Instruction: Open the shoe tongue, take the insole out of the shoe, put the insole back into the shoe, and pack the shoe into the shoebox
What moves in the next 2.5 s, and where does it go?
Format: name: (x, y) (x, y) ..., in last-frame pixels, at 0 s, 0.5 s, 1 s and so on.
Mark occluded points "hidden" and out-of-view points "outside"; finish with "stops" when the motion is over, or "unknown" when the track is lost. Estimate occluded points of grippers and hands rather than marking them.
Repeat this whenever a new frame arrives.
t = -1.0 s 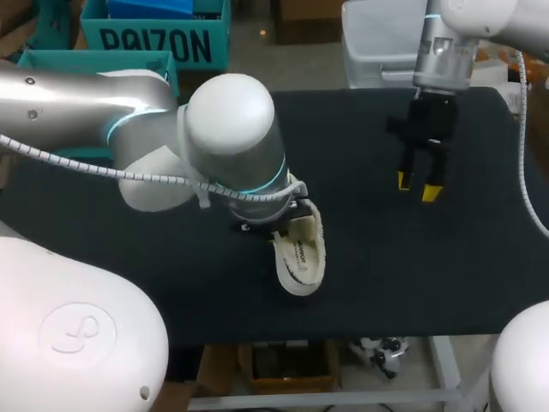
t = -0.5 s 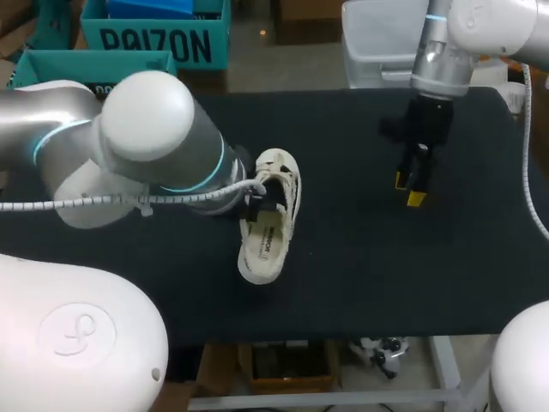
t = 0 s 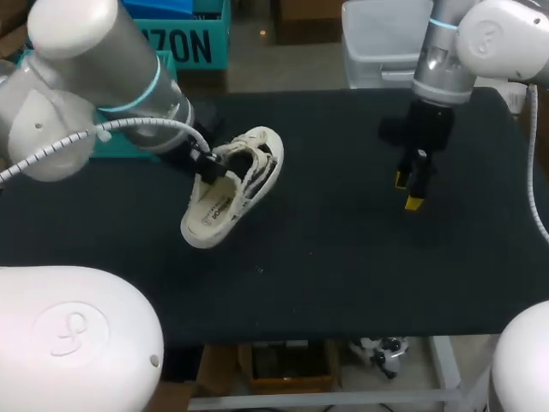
black and cream sneaker: (233, 186) (191, 143) (141, 98) (101, 65) (92, 61) (97, 76)
robot's left gripper: (209, 177) (169, 125) (108, 76) (83, 47) (72, 44) (81, 54)

